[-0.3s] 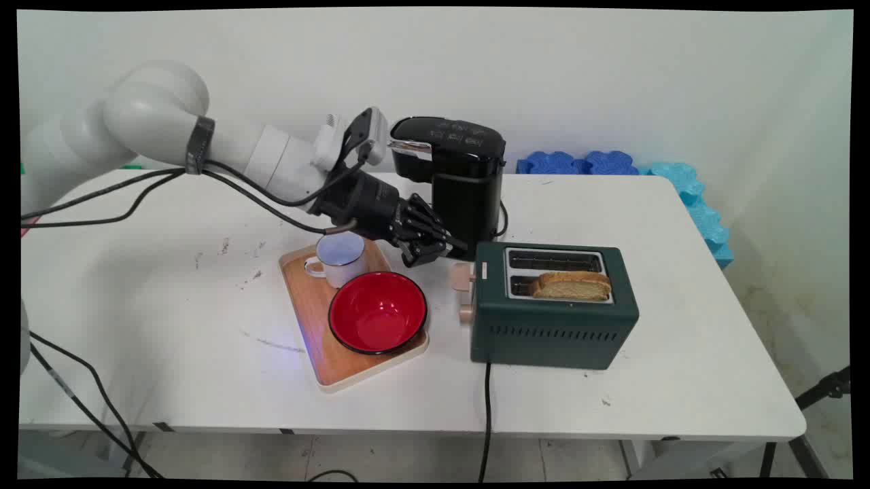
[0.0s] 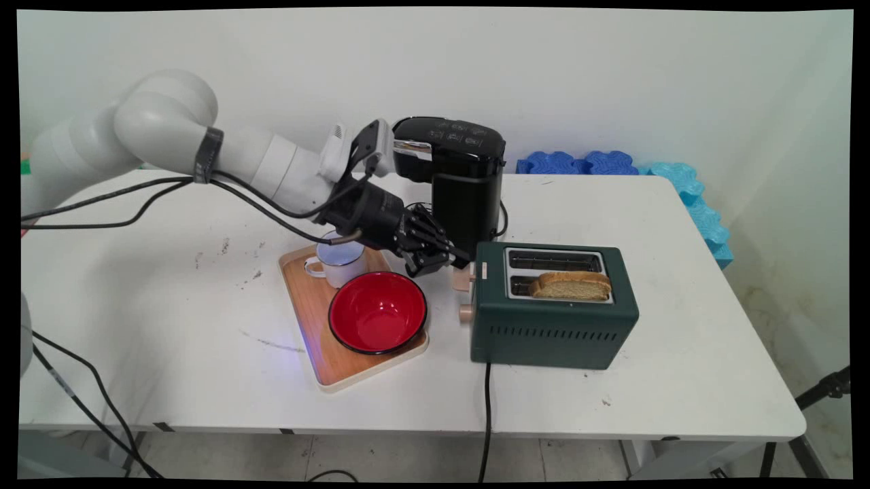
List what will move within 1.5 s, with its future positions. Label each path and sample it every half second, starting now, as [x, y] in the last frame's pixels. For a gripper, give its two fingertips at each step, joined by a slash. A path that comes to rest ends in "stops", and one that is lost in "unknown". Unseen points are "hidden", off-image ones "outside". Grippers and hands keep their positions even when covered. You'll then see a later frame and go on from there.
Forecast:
beige toaster lever: [461, 278] [461, 286] [461, 296] [460, 302]
black robot gripper: [465, 262]/[469, 257] [464, 275]/[468, 269] [462, 285]/[466, 280] [460, 291]/[464, 286]

